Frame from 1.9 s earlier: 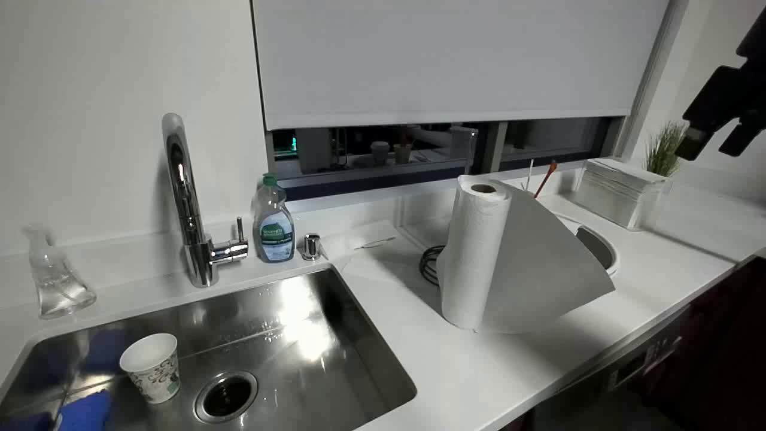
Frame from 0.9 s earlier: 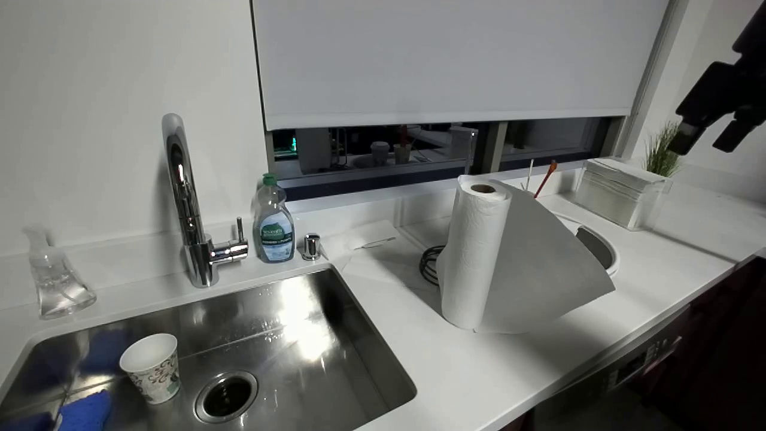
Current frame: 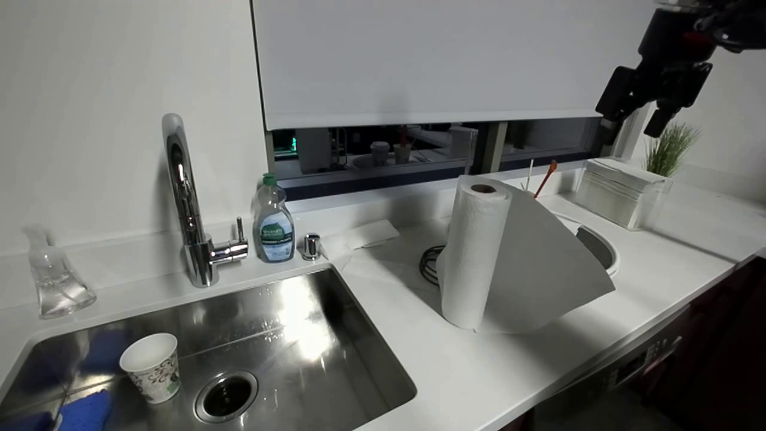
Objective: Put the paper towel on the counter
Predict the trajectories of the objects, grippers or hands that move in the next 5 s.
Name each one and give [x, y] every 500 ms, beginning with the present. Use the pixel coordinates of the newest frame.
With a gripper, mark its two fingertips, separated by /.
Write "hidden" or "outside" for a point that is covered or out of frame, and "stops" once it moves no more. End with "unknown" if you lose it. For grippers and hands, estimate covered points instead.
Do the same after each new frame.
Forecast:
white paper towel roll: [474, 255] [474, 255] [474, 255] [474, 255] [475, 250] [483, 209] [491, 168] [511, 97] [525, 31] [535, 10] [535, 33]
gripper: [649, 135]/[606, 143] [574, 159]/[535, 158] [555, 163]/[517, 161] [531, 180]/[493, 179] [508, 193]/[485, 192] [493, 195]/[486, 195] [518, 120]/[513, 119] outside outside outside outside

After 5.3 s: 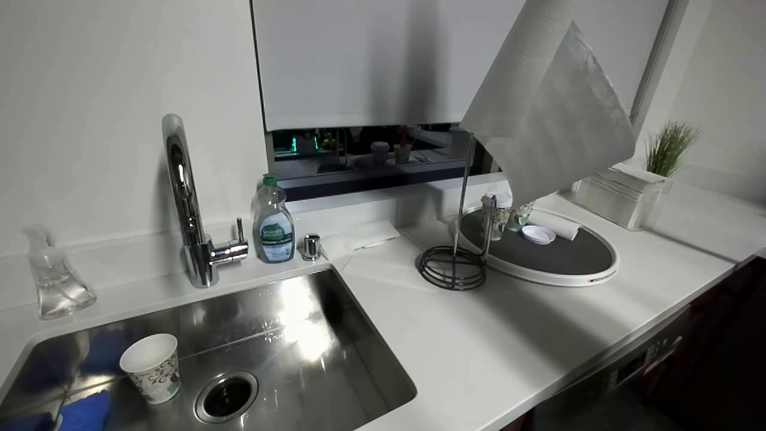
white paper towel roll: [524, 48] [508, 50] [504, 55] [511, 54] [516, 54] [513, 61] [507, 78] [499, 102] [469, 217] [451, 299] [454, 315]
gripper: outside outside outside outside outside outside [552, 13]/[546, 11] [539, 33]/[532, 31] [553, 18]/[520, 9] outside [592, 20]/[543, 13]

